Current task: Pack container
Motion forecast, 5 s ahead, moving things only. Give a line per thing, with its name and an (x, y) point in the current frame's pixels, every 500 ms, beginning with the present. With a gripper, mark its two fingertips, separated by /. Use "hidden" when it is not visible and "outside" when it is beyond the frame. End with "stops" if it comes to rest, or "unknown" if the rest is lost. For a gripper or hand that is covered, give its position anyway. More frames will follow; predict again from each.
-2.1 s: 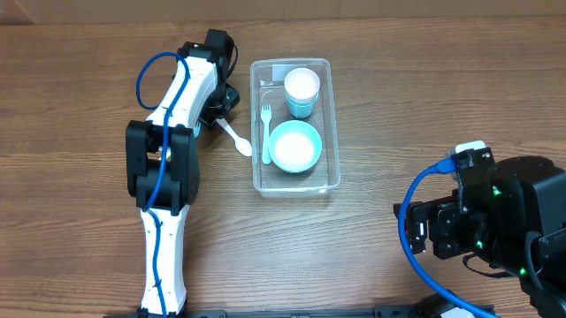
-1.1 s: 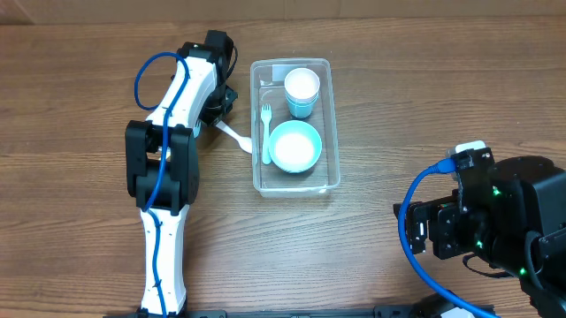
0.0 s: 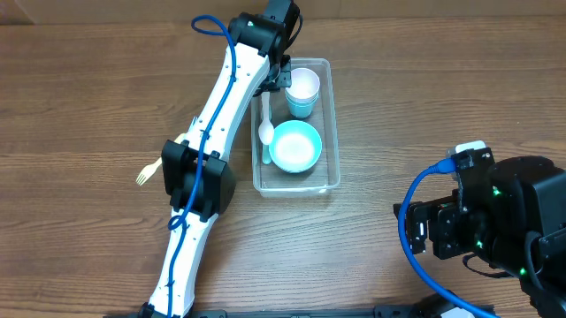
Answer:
white plastic spoon: (266, 115) (263, 129) stops
light blue plastic fork: (187, 148) (187, 148) (187, 148) (187, 148) (187, 148) (187, 148) (188, 149) (199, 128) (223, 121) (249, 128) (276, 134)
robot's left gripper: (264, 85)/(268, 85) (240, 87)/(277, 84) (143, 122)/(194, 112) (154, 181)/(198, 171) (162, 167)/(201, 158) (176, 166)/(206, 159) (184, 164)/(192, 162) (197, 160)/(200, 159) (279, 115)/(283, 115) (258, 135)/(271, 133) (128, 140)/(175, 118)

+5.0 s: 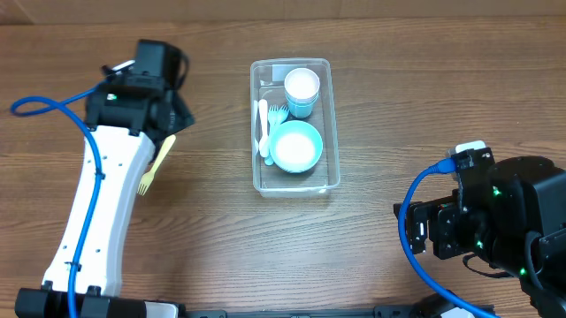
yellow plastic fork: (157, 165) (159, 166) (165, 169) (171, 171) (228, 146) (287, 120) (260, 130) (265, 138) stops
robot's left gripper: (128, 140)/(175, 118) (143, 140)/(181, 136) (157, 147)/(187, 146) (173, 145)/(178, 145) (171, 109)/(176, 108) (286, 85)/(291, 85) (257, 95)/(261, 95) (230, 97)/(275, 93) (188, 128)/(243, 120) (170, 122)/(231, 142) (170, 200)/(219, 213)

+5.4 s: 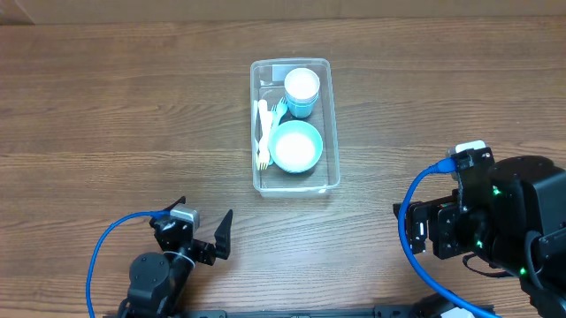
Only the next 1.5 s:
robot's right gripper: (397, 209)/(453, 197) (397, 209)/(453, 197) (407, 221)/(462, 206) (370, 223)/(413, 209)

